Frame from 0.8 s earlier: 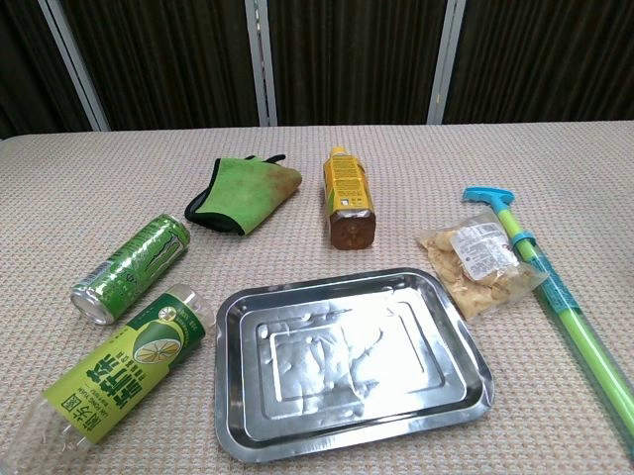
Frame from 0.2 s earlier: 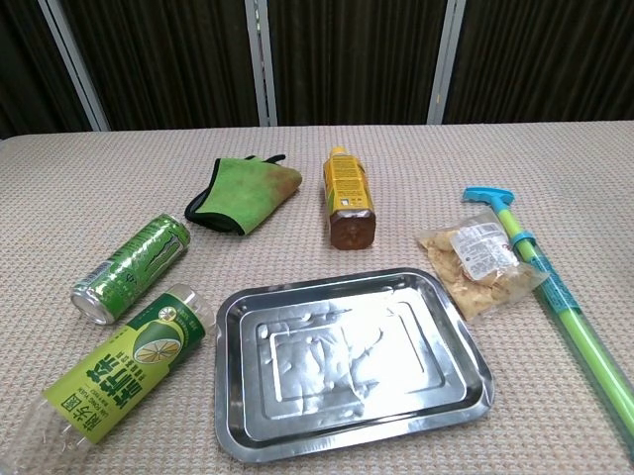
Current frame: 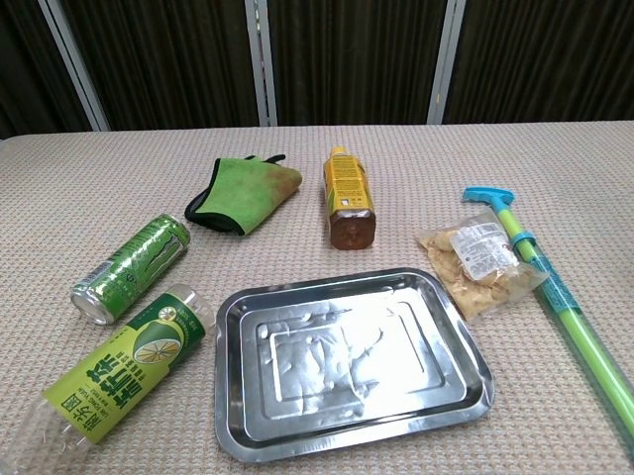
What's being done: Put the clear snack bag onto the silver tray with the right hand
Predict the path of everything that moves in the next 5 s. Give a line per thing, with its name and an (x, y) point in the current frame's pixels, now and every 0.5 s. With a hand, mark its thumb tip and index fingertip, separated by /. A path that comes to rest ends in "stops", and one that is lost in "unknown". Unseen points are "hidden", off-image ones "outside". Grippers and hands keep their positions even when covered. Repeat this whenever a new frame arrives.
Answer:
clear snack bag: (479, 263) (479, 263) (479, 263) (479, 263) (479, 263) (483, 266) (494, 260) (434, 279) (381, 305) (366, 329) (367, 336)
right robot hand: outside outside (554, 246)/(479, 133) (504, 268)/(433, 173) (493, 291)/(422, 212) (493, 298)/(436, 243) (483, 281)/(449, 244) (424, 298)/(383, 254) (373, 316)/(314, 247) (379, 299)/(310, 205) (475, 248)/(419, 154)

